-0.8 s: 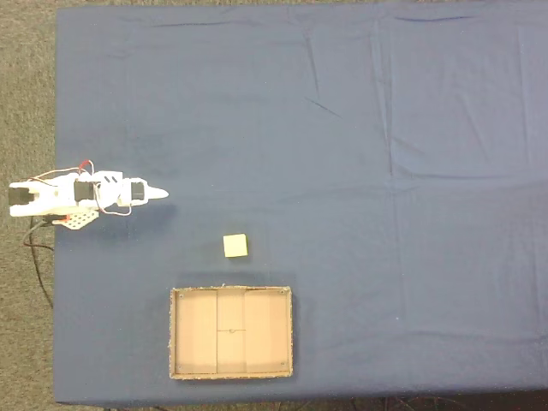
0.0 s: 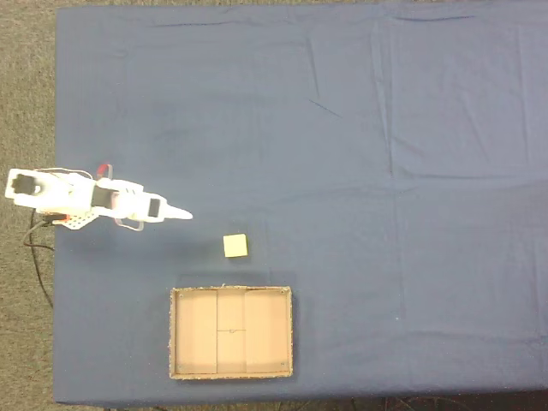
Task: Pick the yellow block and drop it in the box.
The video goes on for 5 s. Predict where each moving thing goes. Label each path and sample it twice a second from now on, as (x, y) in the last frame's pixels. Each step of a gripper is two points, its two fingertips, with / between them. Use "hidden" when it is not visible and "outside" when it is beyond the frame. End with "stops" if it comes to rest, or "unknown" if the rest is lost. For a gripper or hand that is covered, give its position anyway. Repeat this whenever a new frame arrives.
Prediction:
yellow block: (235, 246) (235, 245) (235, 245) (224, 257) (215, 294) (224, 321) (232, 314) stops
gripper: (180, 215)/(191, 214) (217, 249)/(241, 245) (225, 245)/(248, 239) (228, 247)/(244, 242) (187, 313)/(199, 315) (215, 317)/(230, 320) (193, 284)/(201, 285) (165, 192)/(165, 192) (167, 193)/(167, 193) stops

